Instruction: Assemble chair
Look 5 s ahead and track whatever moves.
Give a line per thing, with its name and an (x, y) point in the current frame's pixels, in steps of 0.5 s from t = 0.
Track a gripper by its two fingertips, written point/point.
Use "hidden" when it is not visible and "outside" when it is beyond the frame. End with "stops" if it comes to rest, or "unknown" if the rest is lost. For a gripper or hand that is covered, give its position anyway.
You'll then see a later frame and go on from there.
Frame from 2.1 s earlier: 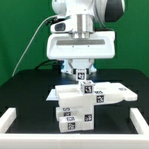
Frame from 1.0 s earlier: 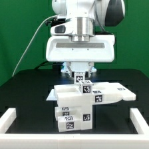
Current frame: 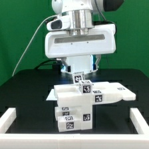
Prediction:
gripper: (71, 72)/(93, 71) (69, 78)/(91, 77) (74, 78)/(86, 78) (76, 78)/(85, 78) (77, 78)/(84, 79) (75, 78)/(86, 79) (68, 78)/(88, 79) (66, 79)/(89, 78) (71, 79)/(92, 78) (77, 79)/(87, 79) (77, 79)/(86, 79)

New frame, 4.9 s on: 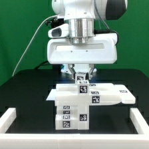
gripper: (77, 79)/(86, 79) (75, 79)/(89, 79) (70, 79)/(91, 78) (72, 80)/(92, 78) (78, 79)/(87, 79) (78, 79)/(87, 79) (80, 79)/(86, 80) (78, 79)/(95, 81) (74, 80)/(95, 79) (76, 81)/(88, 80) (79, 80)/(87, 81)

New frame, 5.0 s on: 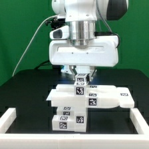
white cube nut with markers: (81, 80) (81, 80) (81, 81) (81, 81) (81, 81) (81, 81) (81, 81) (81, 81) (82, 81) (82, 81) (85, 81)
gripper: (79, 80)/(87, 81) (82, 81)/(87, 82) (76, 80)/(92, 81) (70, 80)/(92, 79) (70, 82)/(92, 80) (77, 81)/(86, 81) (78, 81)/(86, 82) (79, 81)/(85, 82) (74, 81)/(95, 82) (73, 83)/(96, 83) (82, 83)/(90, 83)

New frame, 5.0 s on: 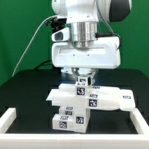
gripper: (82, 83)/(90, 83) (83, 83)/(88, 84) (81, 81)/(93, 83) (76, 82)/(98, 81) (75, 84)/(96, 80) (81, 82)/(91, 82) (81, 82)/(90, 82) (81, 82)/(88, 83) (79, 81)/(91, 83) (73, 82)/(96, 80) (73, 84)/(95, 81)

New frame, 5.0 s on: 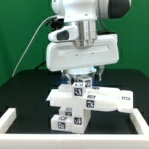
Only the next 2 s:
gripper: (73, 84)/(95, 81) (79, 83)/(89, 82) (79, 83)/(89, 82) (80, 82)/(88, 83) (77, 82)/(92, 83)

